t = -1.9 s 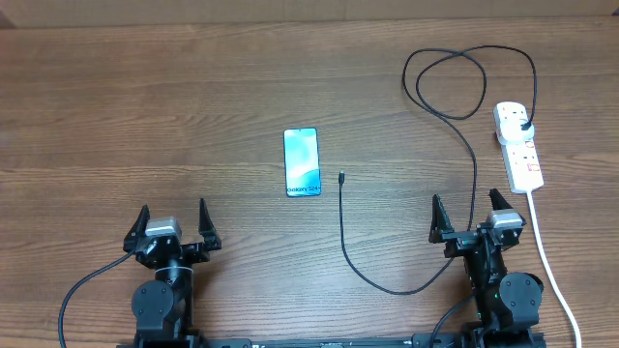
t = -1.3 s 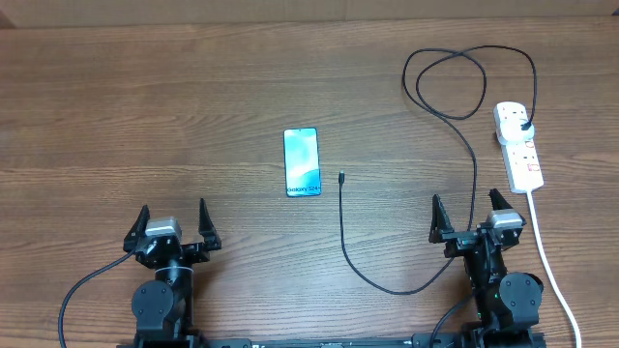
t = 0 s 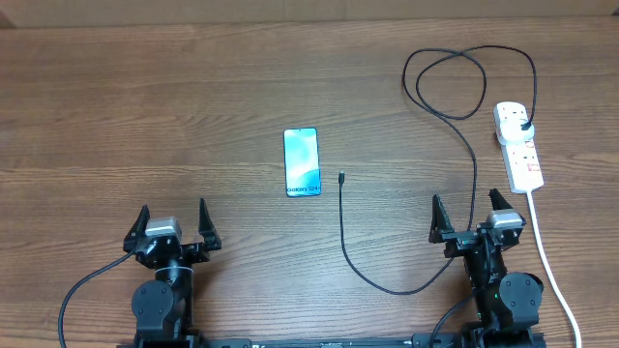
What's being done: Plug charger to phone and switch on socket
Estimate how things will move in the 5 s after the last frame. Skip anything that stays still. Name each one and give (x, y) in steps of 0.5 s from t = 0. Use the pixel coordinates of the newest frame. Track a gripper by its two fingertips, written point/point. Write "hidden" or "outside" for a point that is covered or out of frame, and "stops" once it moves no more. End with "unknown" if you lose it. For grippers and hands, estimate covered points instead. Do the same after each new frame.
robot's left gripper: (147, 207)/(200, 201) (147, 207)/(200, 201) (154, 204)/(207, 202) (192, 200)/(248, 236) (201, 161)/(256, 198) (265, 118)/(289, 161) (248, 124)/(300, 137) (268, 119)/(318, 123) (266, 139)/(316, 133) (271, 137)/(320, 127) (275, 158)/(318, 148)

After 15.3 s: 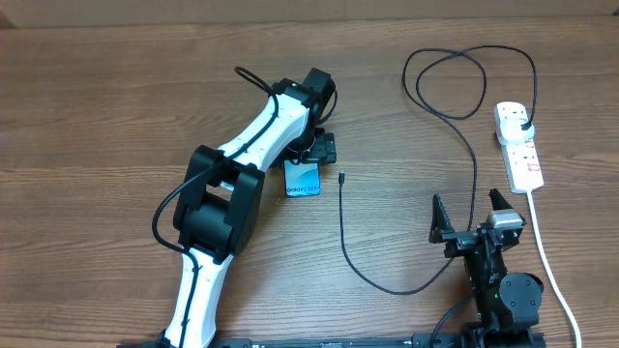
robot's left gripper: (280, 164)/(321, 160) (280, 164)/(321, 160) (280, 164)/(321, 160) (282, 164)/(319, 160) (283, 164)/(318, 161) (284, 165)/(318, 161) (284, 165)/(318, 161) (280, 167)/(314, 163) (280, 163)/(312, 159) stops

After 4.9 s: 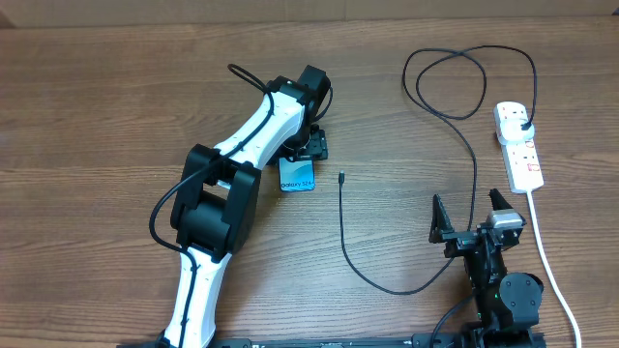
blue-screen smartphone: (296, 157) (293, 158) (301, 156) (307, 151) (325, 134) (333, 119) (333, 118) (318, 113) (313, 113) (309, 110) (309, 110)
robot's left gripper: (277, 160)/(310, 156) (277, 160)/(308, 157) (284, 160)/(314, 153) (295, 161)/(321, 145) (319, 146)/(333, 120) (329, 134)/(336, 104) (328, 134)/(335, 101) (317, 129)/(322, 95) (311, 128)/(315, 93) (307, 126)/(310, 91) (307, 126)/(310, 91)

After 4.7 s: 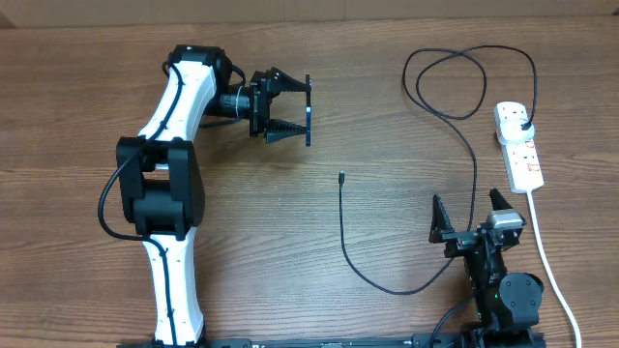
robot's right gripper: (438, 196)/(491, 191) (438, 196)/(491, 191) (438, 196)/(491, 191) (438, 196)/(491, 191) (419, 205)/(468, 188) (395, 248)/(432, 200) (421, 204)/(471, 179) (384, 183)/(412, 163) (382, 186)/(421, 190) (394, 160)/(441, 171) (351, 169)/(395, 172)

